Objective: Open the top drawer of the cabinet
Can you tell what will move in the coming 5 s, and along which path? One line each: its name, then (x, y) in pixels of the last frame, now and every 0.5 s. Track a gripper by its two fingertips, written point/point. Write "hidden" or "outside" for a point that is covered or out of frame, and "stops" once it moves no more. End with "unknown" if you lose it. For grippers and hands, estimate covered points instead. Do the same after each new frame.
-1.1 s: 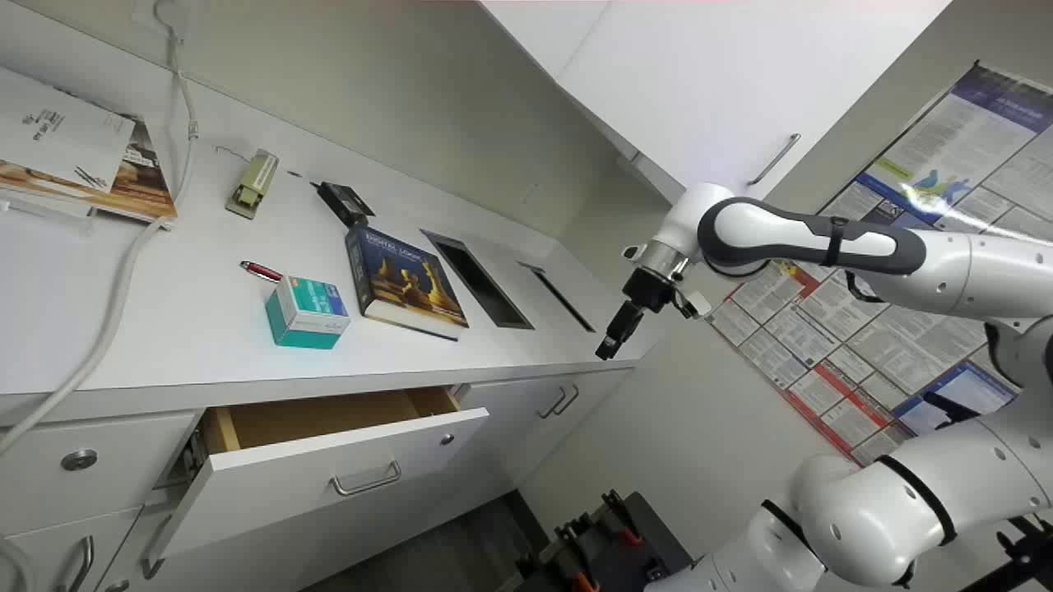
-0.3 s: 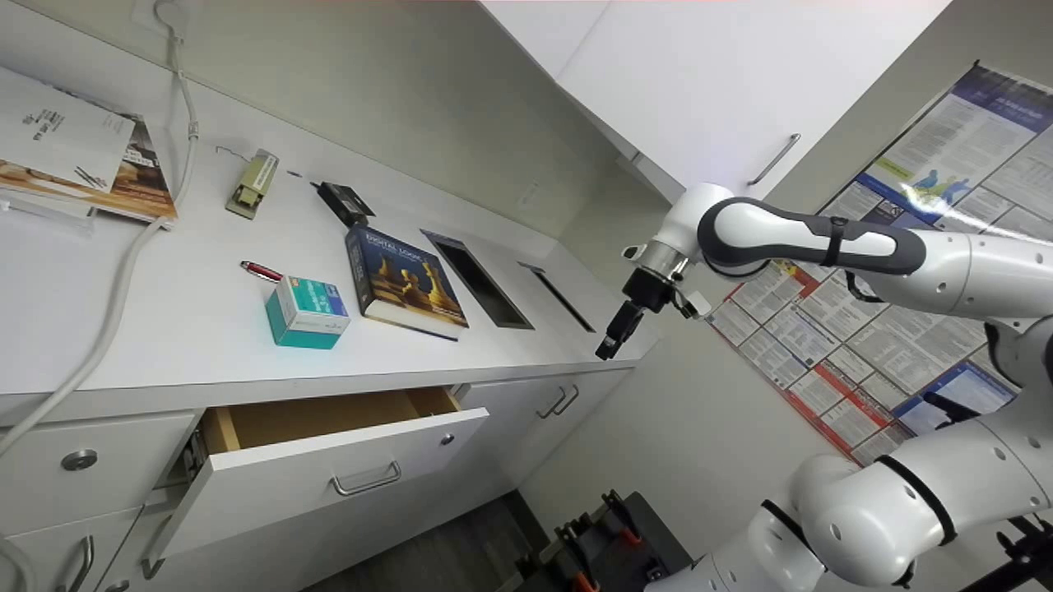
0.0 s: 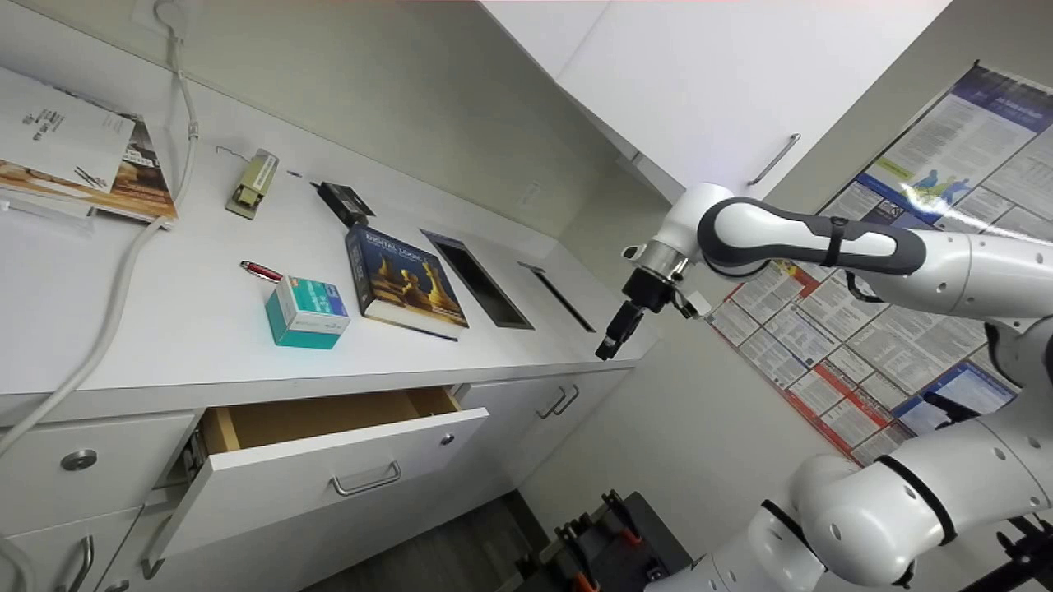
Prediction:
white-fronted wooden drawer: (319, 459) (319, 459) (319, 459) (319, 459) (319, 459) (319, 459) (319, 459) (319, 459) (323, 467) (331, 482) (334, 489)
gripper: (605, 356)/(599, 358) (575, 362)/(575, 378) (512, 385)/(521, 425) (490, 392)/(501, 437) (463, 384)/(481, 433) (403, 391)/(434, 440) (370, 410)/(405, 458) (356, 436)/(385, 472) (358, 449)/(369, 463) (366, 466)/(377, 481) (371, 475)/(383, 490)

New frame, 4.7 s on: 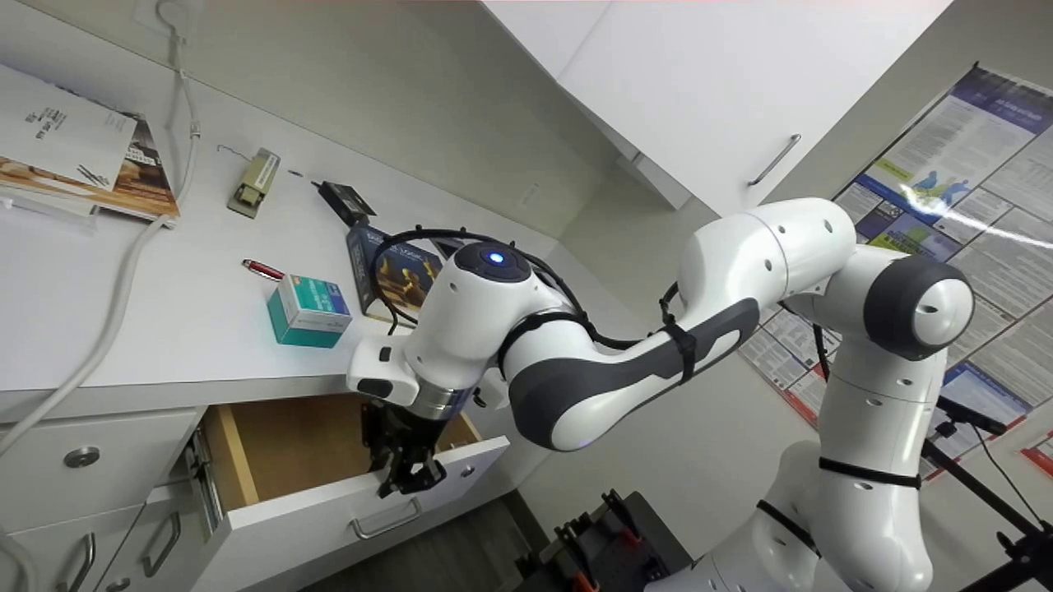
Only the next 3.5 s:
white-fronted wooden drawer: (334, 488) (334, 490) (346, 513) (359, 537) (366, 552) stops
gripper: (372, 477)/(383, 491) (371, 476)/(383, 490) (387, 516)/(400, 531) (411, 569)/(425, 587) outside outside outside (461, 545)/outside

